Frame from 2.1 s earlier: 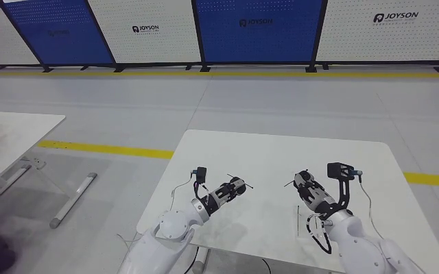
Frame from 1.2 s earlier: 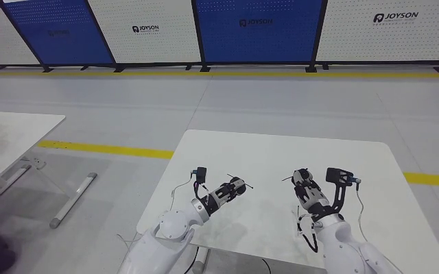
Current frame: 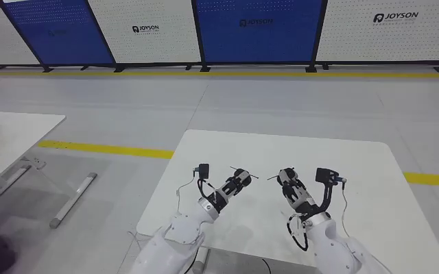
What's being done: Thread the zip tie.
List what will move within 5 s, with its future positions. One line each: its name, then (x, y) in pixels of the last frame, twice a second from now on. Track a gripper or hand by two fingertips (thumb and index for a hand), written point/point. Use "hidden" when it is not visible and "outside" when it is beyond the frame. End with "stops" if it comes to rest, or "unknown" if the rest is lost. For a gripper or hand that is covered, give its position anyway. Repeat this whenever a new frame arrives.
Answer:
black zip tie: (281, 174) (279, 173) (277, 171) (276, 171) (275, 171) stops
hand on the right: (282, 171)/(285, 171) (281, 171)/(284, 170) (278, 169)/(281, 168) (277, 169)/(280, 168) stops
robot's right gripper: (279, 170)/(279, 170) (278, 169)/(278, 170) (275, 167)/(275, 167) (275, 167)/(275, 167) (271, 168)/(271, 169) (272, 167)/(273, 167) (270, 166)/(271, 166) (270, 167)/(270, 167) (265, 168)/(265, 168) (274, 166)/(274, 166) (273, 167)/(273, 167)

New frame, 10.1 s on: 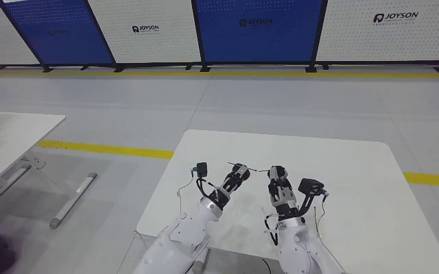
black zip tie: (271, 170) (270, 169) (269, 169) (269, 169) (269, 169) (268, 169) (264, 170) (261, 170) (262, 170) (266, 171) (268, 172)
hand on the right: (273, 168)/(276, 168) (271, 167)/(275, 167) (270, 167)/(274, 167) (271, 167)/(274, 167) (271, 167)/(274, 167) (270, 167)/(274, 167) (266, 167)/(270, 167) (262, 168)/(266, 168) (262, 167)/(266, 168) (263, 167)/(270, 169) (264, 168)/(271, 170)
robot's right gripper: (271, 166)/(272, 166) (269, 165)/(270, 165) (270, 165)/(270, 165) (270, 166)/(271, 166) (269, 166)/(269, 166) (269, 165)/(269, 165) (266, 166)/(266, 166) (263, 165)/(264, 165) (264, 164)/(264, 164) (265, 166)/(266, 166) (260, 166)/(268, 168)

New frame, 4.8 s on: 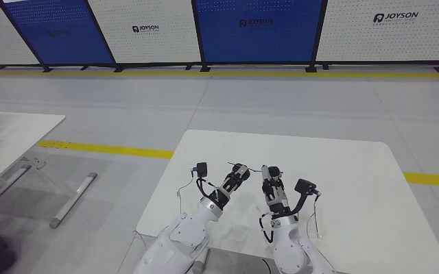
robot's right gripper: (262, 165)/(268, 167) (260, 169)/(265, 170) (261, 169)/(261, 169) (254, 169)/(254, 169) stops

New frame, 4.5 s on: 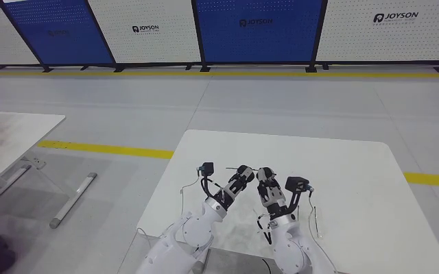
black zip tie: (241, 169) (241, 169) (241, 169) (241, 170) (243, 171) (244, 171) (246, 172) (247, 173) (249, 174) (249, 174) (244, 169)
hand on the right: (261, 170)/(264, 170) (258, 170)/(269, 171) (255, 170)/(274, 173) (264, 169)/(268, 169) (263, 170)/(266, 170) (264, 171)/(267, 171) (265, 171)/(268, 171) (265, 171)/(268, 171) (265, 172)/(269, 172) (265, 172)/(269, 172) (264, 172)/(278, 174)
robot's right gripper: (259, 168)/(259, 168) (257, 168)/(258, 168) (253, 170)/(271, 171) (261, 167)/(263, 167) (260, 168)/(261, 168) (260, 169)/(260, 169) (261, 169)/(261, 169) (266, 169)/(266, 169) (265, 170)/(265, 170) (263, 170)/(263, 170) (258, 170)/(274, 171)

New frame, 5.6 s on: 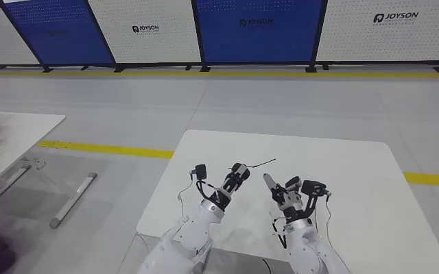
black zip tie: (243, 167) (244, 168) (245, 169) (246, 169) (248, 170) (250, 172) (252, 173) stops
black zip tie: (262, 164) (263, 165) (264, 165) (266, 166) (268, 168) (270, 169) (272, 170) (273, 170) (272, 171) (269, 172) (268, 173)
hand on the left: (244, 166)/(241, 166) (245, 167)/(242, 167) (246, 168)/(243, 167) (247, 168)/(245, 167) (249, 169)/(246, 169) (252, 171)/(249, 170) (254, 172)/(251, 171) (255, 172)/(251, 172) stops
hand on the right: (265, 175)/(292, 180) (261, 177)/(291, 179) (258, 178)/(289, 178) (258, 175)/(284, 175) (259, 173)/(277, 171) (259, 174)/(274, 172) (260, 174)/(272, 172) (262, 174)/(270, 172) stops
robot's left gripper: (246, 164)/(246, 164) (246, 165)/(246, 164) (248, 165)/(248, 165) (249, 166)/(249, 166) (251, 167)/(251, 167) (254, 169)/(254, 168) (256, 170)/(256, 169) (256, 170)/(256, 170) (256, 171)/(257, 171) stops
robot's right gripper: (263, 175)/(291, 178) (263, 176)/(296, 174) (258, 178)/(290, 173) (255, 177)/(284, 173) (255, 175)/(273, 172) (255, 175)/(270, 173) (257, 174)/(268, 172) (259, 174)/(266, 172) (260, 174)/(265, 173) stops

